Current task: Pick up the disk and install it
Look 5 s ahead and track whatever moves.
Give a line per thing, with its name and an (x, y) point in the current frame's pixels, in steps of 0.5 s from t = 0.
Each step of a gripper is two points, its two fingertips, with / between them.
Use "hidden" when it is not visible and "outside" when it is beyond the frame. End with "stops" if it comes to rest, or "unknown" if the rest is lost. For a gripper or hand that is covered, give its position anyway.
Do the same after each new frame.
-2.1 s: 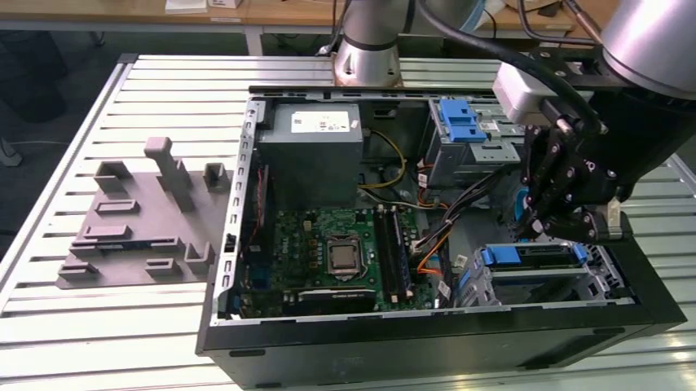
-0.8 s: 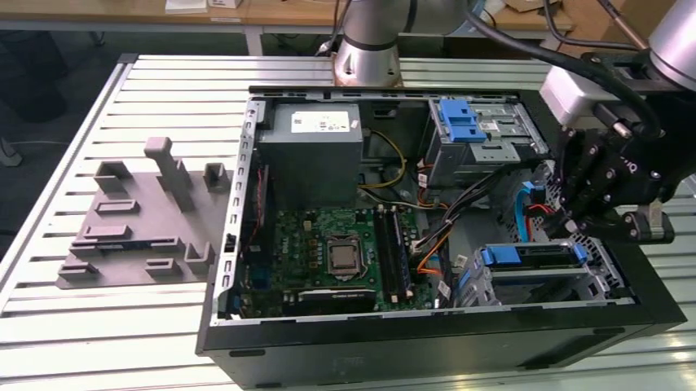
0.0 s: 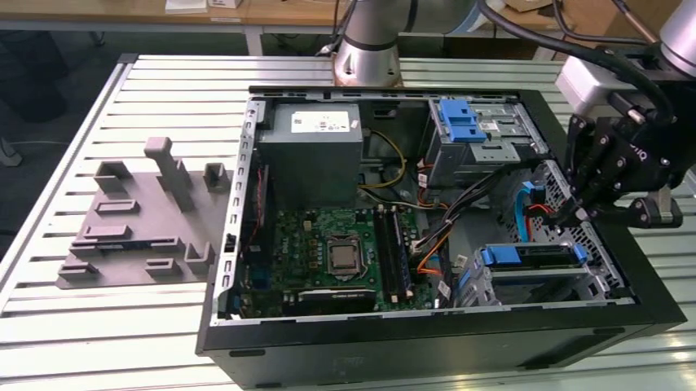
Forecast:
gripper: (567, 220)/(567, 220) (564, 217)/(564, 217) (564, 216)/(564, 217) (563, 214)/(566, 220) (560, 211)/(565, 221) (555, 207)/(562, 219) (552, 207)/(559, 219) (551, 208)/(557, 220) (552, 211)/(556, 217) stops

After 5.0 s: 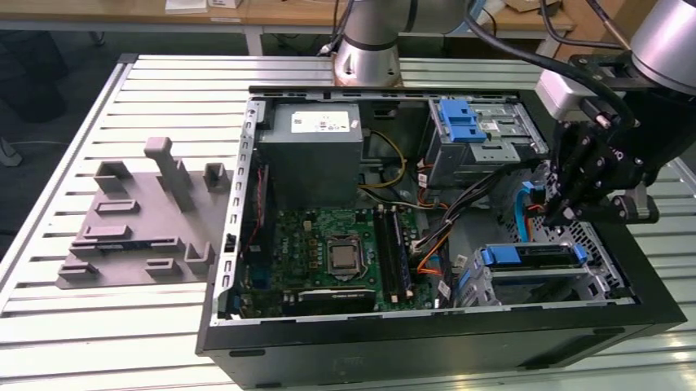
gripper: (554, 215)/(557, 220) (555, 218)/(557, 223) (555, 219)/(557, 224) (557, 227)/(560, 233) (552, 230)/(555, 235) (552, 232)/(554, 238) (554, 235)/(557, 241) stops

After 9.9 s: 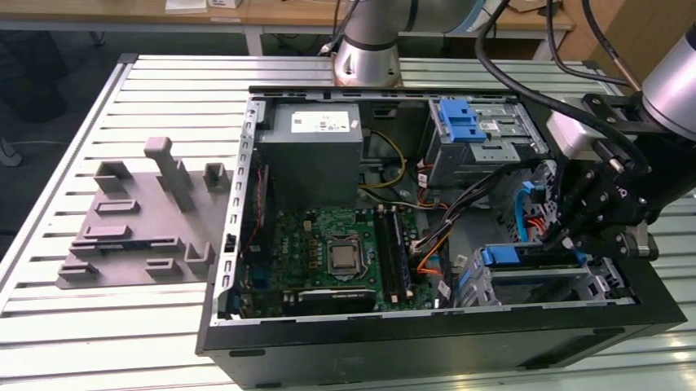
gripper: (552, 243)/(555, 248) (552, 239)/(557, 250) (555, 234)/(561, 246) (559, 239)/(559, 240) (559, 239)/(559, 240) (559, 239)/(559, 240) (559, 239)/(559, 240) (554, 239)/(555, 240) (542, 240)/(542, 241) (542, 238)/(542, 238) (550, 228)/(550, 228)

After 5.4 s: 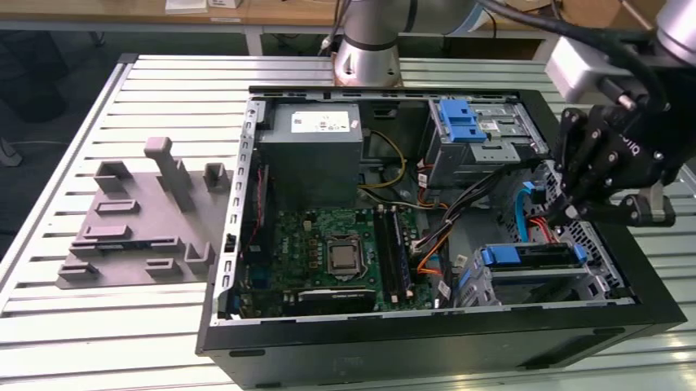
gripper: (557, 218)/(557, 218) (558, 211)/(558, 211) (556, 209)/(556, 209) (549, 200)/(549, 200) (546, 190)/(547, 191) (542, 186)/(543, 187) (542, 186)/(543, 187) (539, 181)/(545, 192) (536, 179)/(545, 195) (534, 181)/(542, 197) (531, 187)/(539, 203)

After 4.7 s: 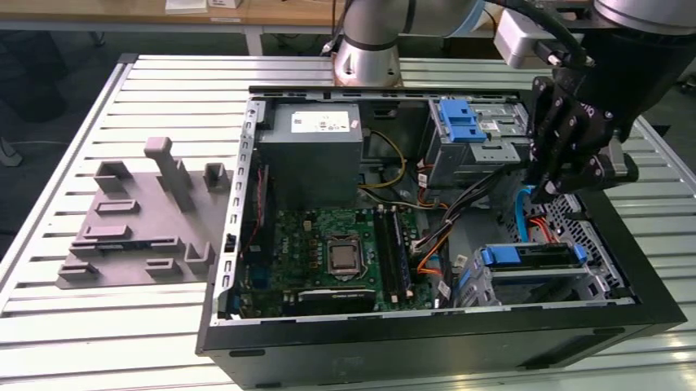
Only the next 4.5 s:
gripper: (532, 183)/(541, 199) (531, 190)/(539, 205) (533, 196)/(537, 204) (533, 198)/(537, 206) (533, 201)/(538, 209) (533, 202)/(538, 210) (532, 202)/(539, 214) (533, 206)/(538, 215) (533, 211)/(536, 215) (536, 215)/(538, 220)

